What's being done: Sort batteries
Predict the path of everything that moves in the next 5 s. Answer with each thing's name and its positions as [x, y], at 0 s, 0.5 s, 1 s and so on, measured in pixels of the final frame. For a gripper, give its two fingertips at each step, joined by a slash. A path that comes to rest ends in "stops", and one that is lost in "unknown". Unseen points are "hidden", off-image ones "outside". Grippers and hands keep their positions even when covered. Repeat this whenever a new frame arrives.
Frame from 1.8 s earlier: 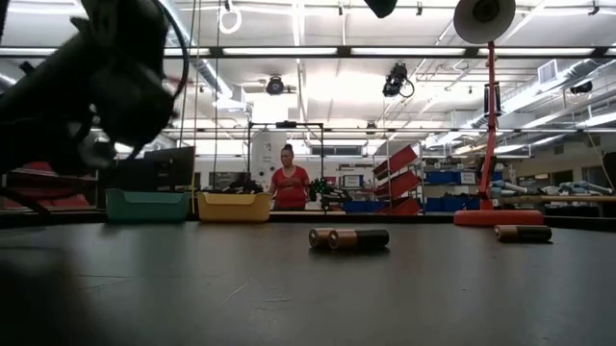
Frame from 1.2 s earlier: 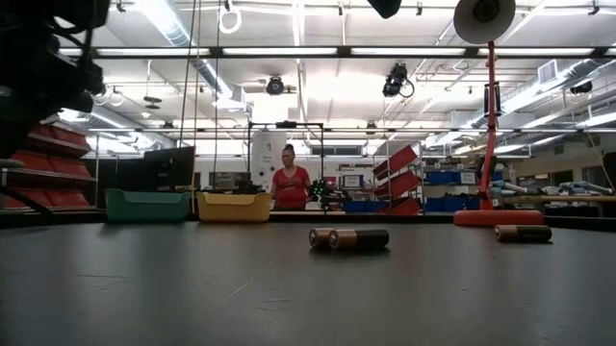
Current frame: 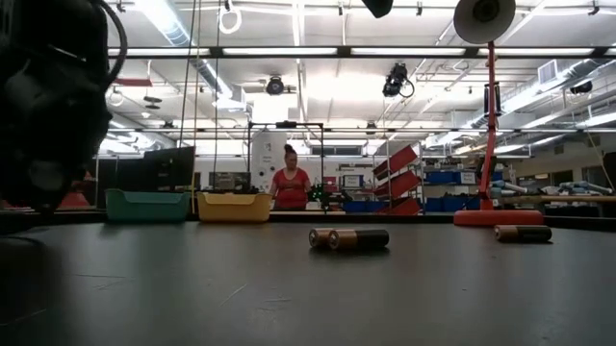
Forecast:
left gripper: outside outside outside outside outside outside outside [75, 173]/[94, 165] [85, 127]/[102, 119] [4, 169]/[40, 164] outside

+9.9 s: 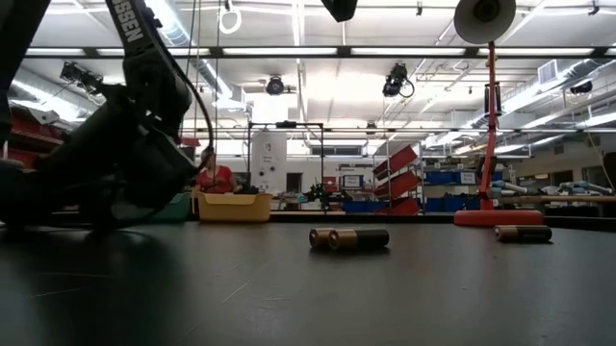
small black and silver battery: hidden [3, 224] [2, 223] [3, 224] [5, 224] [29, 224] [54, 223] [69, 223] [71, 224] [76, 224] [114, 223]
left gripper: outside outside outside outside outside outside outside [112, 210]/[107, 205] [73, 229]/[69, 224] [74, 231]/[74, 225] [112, 218]/[112, 213]

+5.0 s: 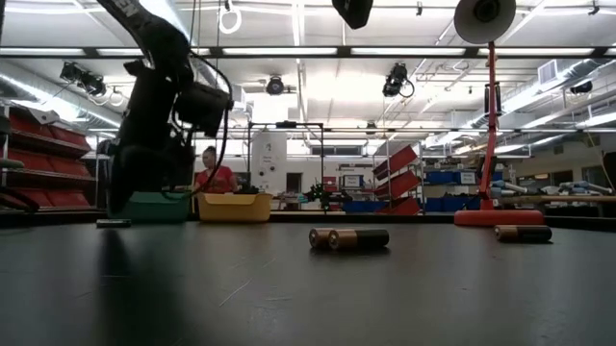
small black and silver battery: [114, 223] [110, 224] [112, 224] [114, 224] [116, 224] [149, 224] [182, 223] [202, 223] stops
left gripper: [112, 218]/[112, 213] [125, 191]/[124, 186] [118, 209]/[114, 205] [111, 225]/[106, 220] [106, 233]/[109, 226] [144, 212]/[149, 207] [181, 191]/[189, 187] [203, 186]/[212, 183] [201, 206]/[209, 202] [199, 225]/[207, 220] [199, 229]/[206, 224]

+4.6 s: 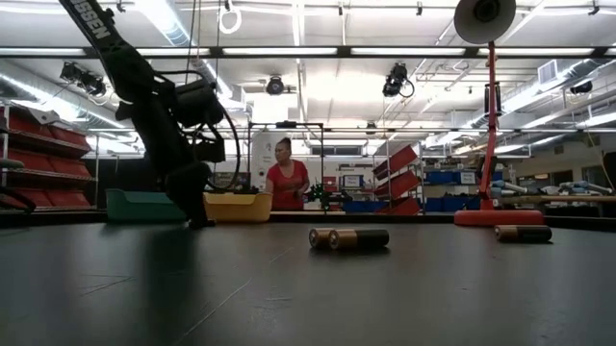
small black and silver battery: [202, 223] [202, 219] [197, 190] [142, 164] [121, 151] [102, 140] hidden hidden hidden hidden hidden
left gripper: [198, 229]/[206, 224] [199, 225]/[206, 220] [196, 193]/[201, 190] [139, 167]/[147, 166] [119, 155]/[125, 153] [84, 144]/[86, 140] [0, 139]/[2, 135] outside outside outside outside

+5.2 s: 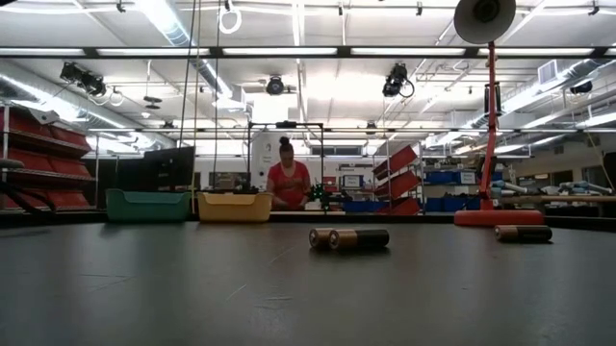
small black and silver battery: hidden hidden hidden hidden [172, 158] [170, 164] [162, 169] [155, 174] [152, 178] hidden hidden
left gripper: outside outside outside outside [168, 161]/[178, 154] [167, 169]/[177, 165] [160, 175]/[170, 172] [152, 182]/[168, 180] [162, 181]/[182, 179] [193, 165]/[202, 162] outside

